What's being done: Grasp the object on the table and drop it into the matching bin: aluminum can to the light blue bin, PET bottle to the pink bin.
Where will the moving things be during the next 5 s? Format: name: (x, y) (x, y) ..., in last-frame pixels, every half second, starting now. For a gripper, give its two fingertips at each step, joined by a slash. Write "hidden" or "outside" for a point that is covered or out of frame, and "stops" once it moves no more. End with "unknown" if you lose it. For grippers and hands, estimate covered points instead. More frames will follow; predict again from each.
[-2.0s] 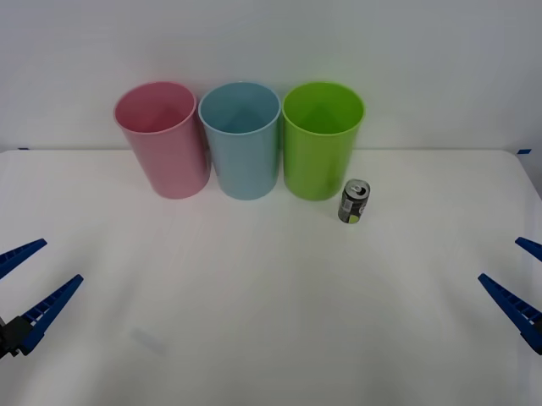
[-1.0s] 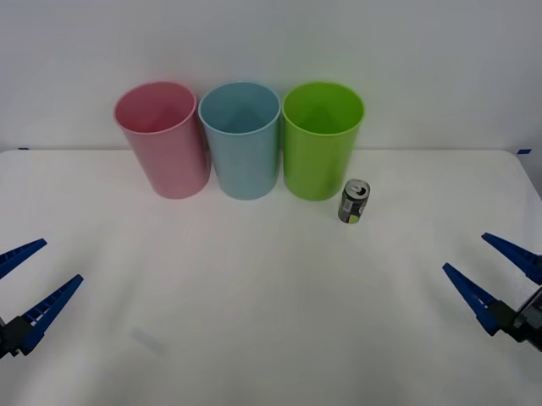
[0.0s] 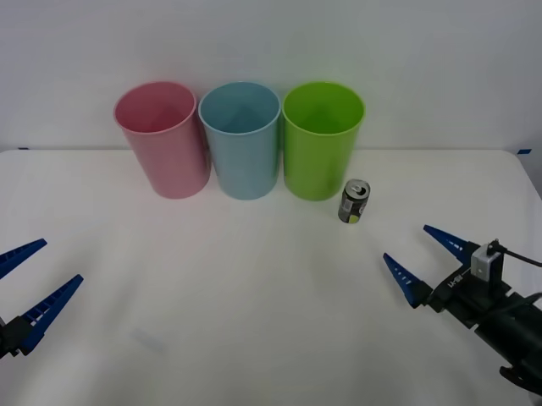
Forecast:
black aluminum can: (354, 201) (354, 201) (354, 201) (354, 201) (354, 201) (354, 201) (350, 204) (356, 199) (362, 194) (366, 184) (350, 150)
robot's right gripper: (389, 255)/(426, 229) (368, 242)/(404, 221) (350, 229)/(387, 211) (335, 213)/(371, 198) (323, 204)/(360, 190) (326, 202)/(354, 192) (340, 197)/(343, 196) (344, 194)/(347, 193) (355, 193)/(358, 192) (352, 176)/(355, 175) (334, 139)/(337, 137)

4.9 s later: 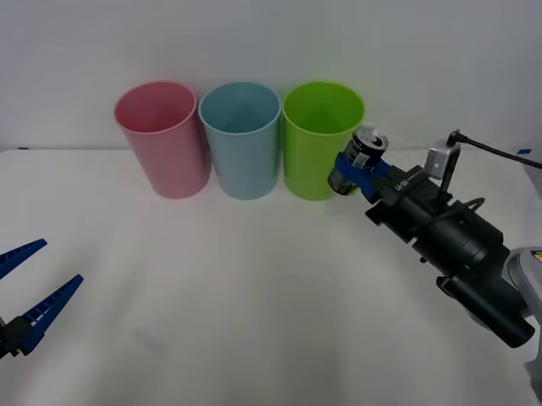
black aluminum can: (358, 161) (327, 120) (293, 91) (264, 70) (243, 63) (237, 63) hidden hidden hidden hidden hidden
robot's right gripper: (341, 151)/(344, 149) (309, 109)/(313, 108) (274, 78)/(278, 77) (250, 58)/(254, 58) (230, 52)/(234, 52) (223, 53)/(227, 52) (208, 57)/(244, 49) (213, 63)/(261, 51) (243, 77)/(289, 62) (288, 111)/(332, 90) (339, 162)/(379, 135)

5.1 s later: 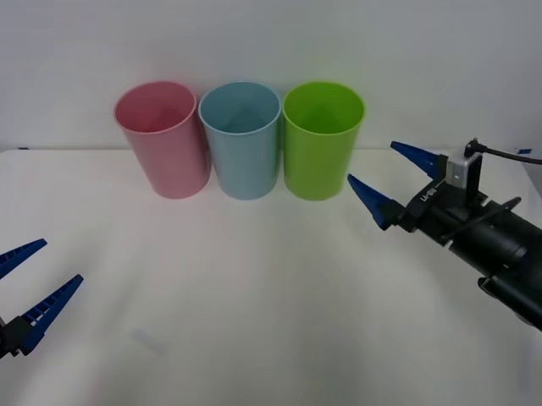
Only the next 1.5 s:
robot's right gripper: (353, 175)/(392, 146) (399, 227)/(439, 195) (437, 274)/(477, 240) (455, 300)/(494, 264)

